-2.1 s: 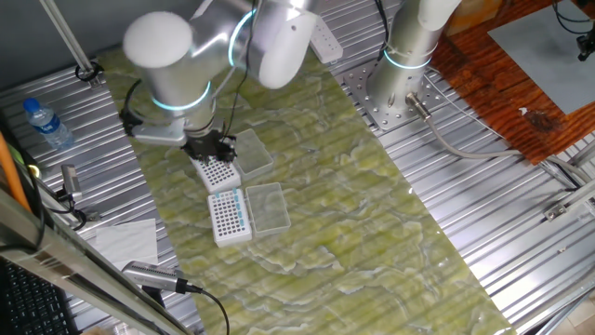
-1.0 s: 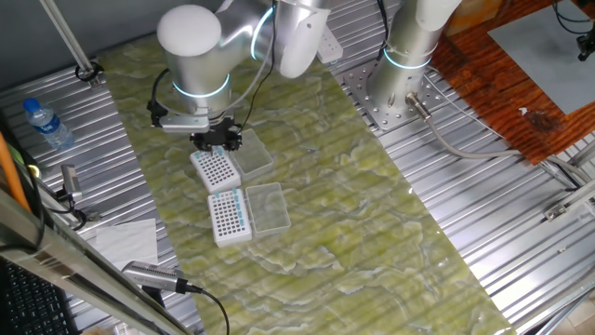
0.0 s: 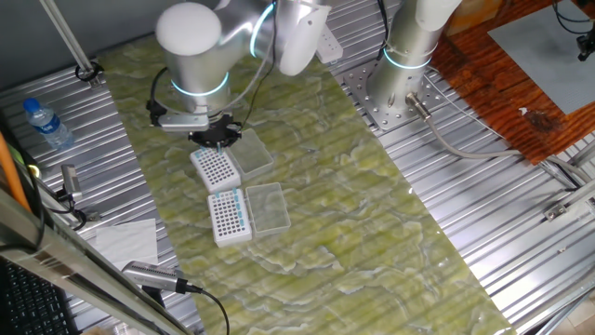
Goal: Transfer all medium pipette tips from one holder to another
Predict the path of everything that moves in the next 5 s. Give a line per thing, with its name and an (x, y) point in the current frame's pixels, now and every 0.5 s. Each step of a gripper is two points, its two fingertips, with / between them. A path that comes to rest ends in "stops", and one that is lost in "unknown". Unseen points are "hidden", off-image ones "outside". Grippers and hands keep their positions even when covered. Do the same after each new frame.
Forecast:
blue pipette tip: (219, 152) (211, 152) (206, 155) (204, 173) (210, 193) (211, 196) (213, 198) (216, 199) stops
gripper: (221, 150)/(219, 150) (213, 146)/(211, 146) (212, 153)/(209, 153) (212, 175)/(209, 174) (215, 189)/(212, 188) (214, 193)/(211, 193) (214, 194)/(212, 193) (216, 195)/(214, 194) (217, 196)/(215, 195) (221, 194)/(209, 192) (219, 172)/(203, 172)

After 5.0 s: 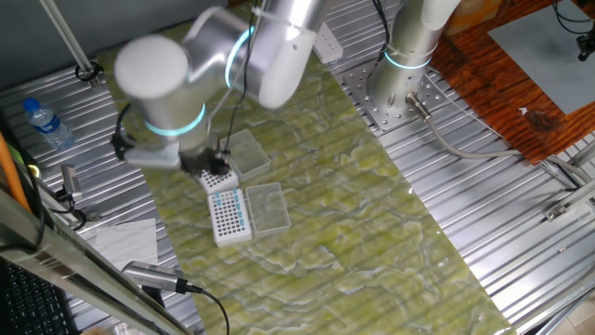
blue pipette tip: hidden hidden (214, 147) (214, 147) (214, 147) (214, 146) (210, 144) (205, 146) (204, 167) (208, 192) (212, 204)
gripper: (219, 172)/(203, 172) (223, 154)/(207, 154) (223, 149)/(207, 150) (223, 146)/(207, 147) (222, 146)/(209, 147) (218, 147)/(211, 147) (210, 139)/(208, 139) (210, 143)/(208, 143) (213, 169)/(210, 168) (215, 195)/(213, 194) (216, 201)/(213, 200)

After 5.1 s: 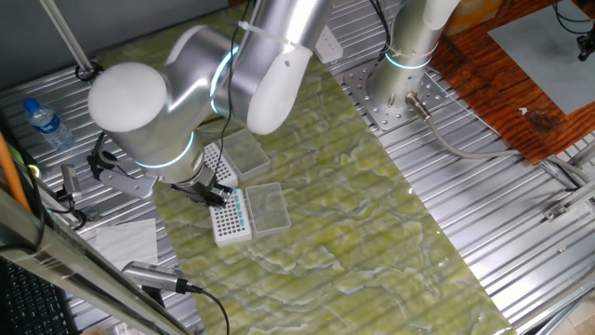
gripper: (215, 203)/(213, 203) (215, 203)/(213, 202) (216, 203)/(214, 203) (218, 204)/(216, 203) (219, 205)/(217, 204) (219, 193)/(203, 190) (209, 165)/(193, 164) (207, 159)/(191, 158) (204, 157)/(189, 157) (203, 158)/(187, 158) (199, 158)/(191, 158)

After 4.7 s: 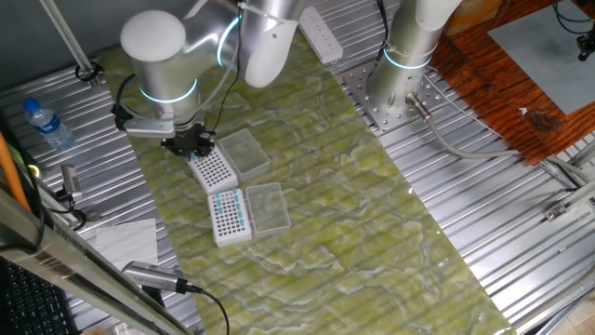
blue pipette tip: (193, 157) (191, 155) (189, 153) (188, 153) (193, 167) (208, 192) (215, 208) (218, 212) stops
gripper: (203, 158)/(187, 158) (198, 157)/(192, 157) (194, 154)/(191, 154) (193, 147)/(191, 147) (200, 165)/(197, 165) (215, 192)/(213, 191) (217, 207)/(215, 206) (217, 210)/(215, 209) stops

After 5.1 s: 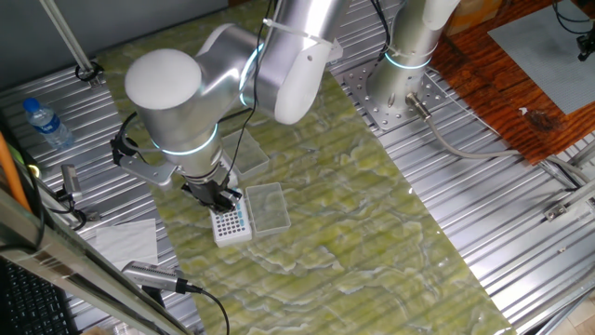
gripper: (221, 211)/(219, 210) (223, 209)/(221, 208) (223, 210)/(221, 210) (223, 211)/(221, 210) (225, 211)/(217, 209) (219, 189)/(202, 185) (210, 159)/(194, 158) (208, 149)/(193, 150) stops

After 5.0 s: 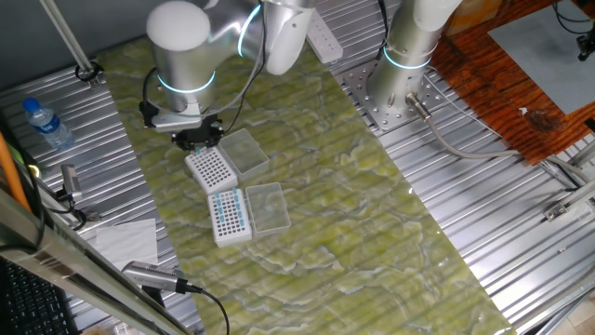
blue pipette tip: (198, 154) (200, 153) (200, 155) (201, 160) (202, 165) (217, 190) (231, 218) (230, 224) stops
gripper: (209, 150)/(193, 152) (203, 151)/(199, 152) (198, 146)/(196, 147) (196, 138)/(194, 138) (205, 155)/(202, 155) (223, 192)/(220, 191) (231, 218)/(229, 217) stops

